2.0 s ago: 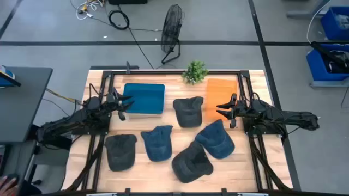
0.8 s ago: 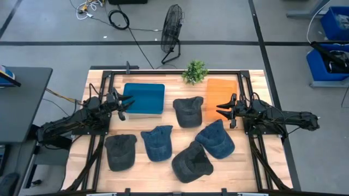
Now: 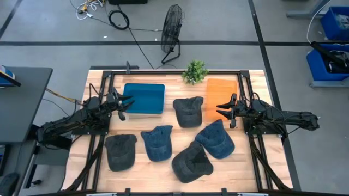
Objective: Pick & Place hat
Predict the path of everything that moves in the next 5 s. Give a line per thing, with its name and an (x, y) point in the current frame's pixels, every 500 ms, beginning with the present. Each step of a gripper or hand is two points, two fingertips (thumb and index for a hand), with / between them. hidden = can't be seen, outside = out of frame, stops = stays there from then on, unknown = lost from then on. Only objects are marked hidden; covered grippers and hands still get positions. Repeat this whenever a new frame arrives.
coiled black cable: (119, 20) (119, 20) (119, 20) (119, 20) (119, 20) (117, 21) (114, 24) (115, 22) stops
hand on the right: outside outside (266, 59)/(267, 64) (241, 47)/(245, 51) (210, 16)/(214, 21) outside outside outside outside outside outside
robot's left gripper: (133, 96)/(135, 100) (133, 96)/(135, 100) (133, 96)/(135, 100) (133, 96)/(135, 100) (133, 96)/(135, 100) (133, 96)/(135, 100) (132, 94)/(134, 98) (130, 97)/(130, 102) (143, 104)/(143, 109) (150, 124)/(149, 128) (153, 135)/(152, 139)

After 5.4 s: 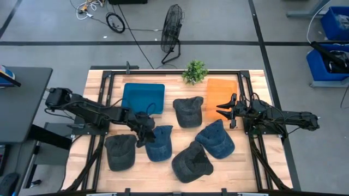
blue denim cap: (158, 143) (158, 142) (158, 142) (158, 142) (160, 143) (153, 118) (154, 97) (142, 91) (143, 94) stops
robot's left gripper: (156, 138)/(155, 142) (156, 131)/(156, 135) (155, 131)/(156, 135) (155, 134)/(155, 138) (158, 136)/(158, 136) (150, 117)/(150, 117) (147, 95)/(148, 95) (141, 90)/(141, 90) (140, 93)/(141, 93) (141, 87)/(144, 91) (144, 79)/(147, 83)

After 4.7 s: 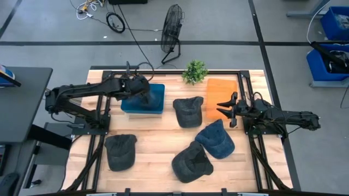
blue denim cap: (216, 140) (216, 140) (216, 140) (215, 139) (214, 139) (213, 139) (212, 139) (192, 121) (179, 110) (176, 107) (176, 109)
robot's left gripper: (141, 83)/(145, 87) (142, 76)/(145, 81) (140, 73)/(144, 78) (140, 73)/(144, 77) (140, 73)/(144, 78) (140, 73)/(144, 78) (140, 73)/(144, 78) (149, 85)/(151, 90) (163, 90)/(163, 96) (173, 93)/(173, 98) (173, 91)/(173, 96)
robot's right gripper: (217, 109)/(217, 104) (219, 109)/(218, 101) (202, 131)/(201, 125) (212, 148)/(213, 143) (207, 143)/(207, 137) (207, 142)/(207, 137) (206, 142)/(206, 141) (191, 127)/(191, 127) (181, 118)/(181, 118) stops

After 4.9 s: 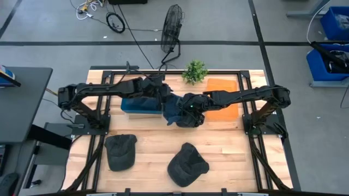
blue denim cap: (176, 109) (175, 109) (172, 109) (163, 104) (154, 98) (144, 92) (142, 94) (143, 96) stops
robot's left gripper: (173, 91)/(173, 96) (171, 93)/(171, 98) (170, 96)/(170, 96) (160, 86)/(160, 86) (141, 86)/(141, 86) (143, 80)/(143, 81) (141, 85)/(141, 85) (144, 90)/(144, 90) (145, 86)/(145, 88) (143, 76)/(144, 81) (143, 71)/(144, 75)

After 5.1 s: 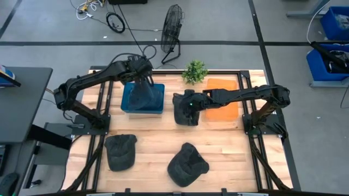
black cap: (187, 109) (187, 109) (187, 108) (191, 101) (204, 97) (221, 98) (217, 98) stops
robot's left gripper: (142, 69)/(143, 74) (140, 66)/(142, 70) (138, 64)/(139, 68) (138, 64)/(139, 68) (138, 64)/(139, 68) (138, 64)/(140, 69) (140, 66)/(141, 70) (140, 66)/(141, 70) (140, 66)/(141, 70) (148, 78)/(149, 82) (151, 83)/(151, 87)
robot's right gripper: (182, 113)/(181, 108) (185, 110)/(185, 106) (185, 110)/(185, 109) (188, 101)/(188, 101) (212, 92)/(212, 92) (221, 99)/(221, 99) (213, 98)/(213, 98) (213, 100)/(213, 97) (201, 104)/(202, 99) (191, 134)/(192, 129) (197, 168)/(198, 161)

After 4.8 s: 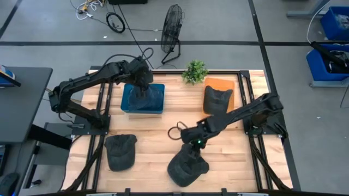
black cap: (187, 166) (187, 166) (188, 163) (191, 159) (203, 126) (218, 105) (218, 99) (216, 97) stops
robot's left gripper: (150, 81)/(151, 86) (150, 83)/(151, 88) (150, 83)/(150, 88) (150, 84)/(150, 88) (151, 83)/(151, 88) (151, 83)/(151, 87) (152, 82)/(153, 86) (152, 82)/(153, 86) (153, 82)/(153, 87) (144, 103)/(144, 108) (130, 128)/(132, 132)
robot's right gripper: (192, 156)/(195, 151) (197, 169)/(195, 160) (195, 173)/(193, 165) (197, 165)/(197, 164) (214, 127)/(214, 126) (226, 106)/(225, 106) (225, 99)/(225, 99) (222, 98)/(220, 95) (222, 91)/(220, 87) (194, 107)/(194, 102) (190, 117)/(190, 113)

